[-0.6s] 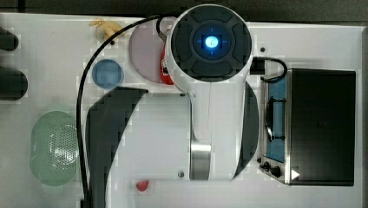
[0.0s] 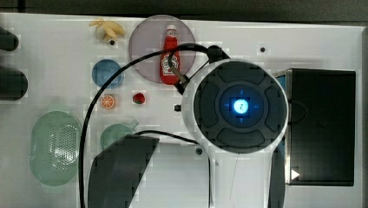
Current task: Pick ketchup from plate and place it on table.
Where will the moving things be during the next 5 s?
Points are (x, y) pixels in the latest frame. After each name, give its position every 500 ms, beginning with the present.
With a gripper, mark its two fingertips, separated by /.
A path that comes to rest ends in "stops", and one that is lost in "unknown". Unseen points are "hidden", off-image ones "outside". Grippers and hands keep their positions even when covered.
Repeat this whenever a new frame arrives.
gripper: (219, 123)/(189, 93) (201, 107)/(175, 84) (188, 99)/(162, 85) (191, 70)/(164, 63) (190, 54)/(164, 52) (182, 60)/(160, 58) (182, 62)/(160, 61) (178, 57)/(162, 56) (179, 61)/(162, 59) (185, 38)/(165, 35) (210, 57)/(185, 51)

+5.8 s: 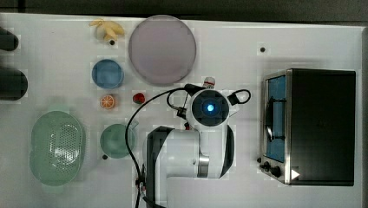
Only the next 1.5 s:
gripper: (210, 122)/(192, 117) (206, 126)/(188, 121) (208, 126)/(184, 119) (220, 109)/(192, 93)

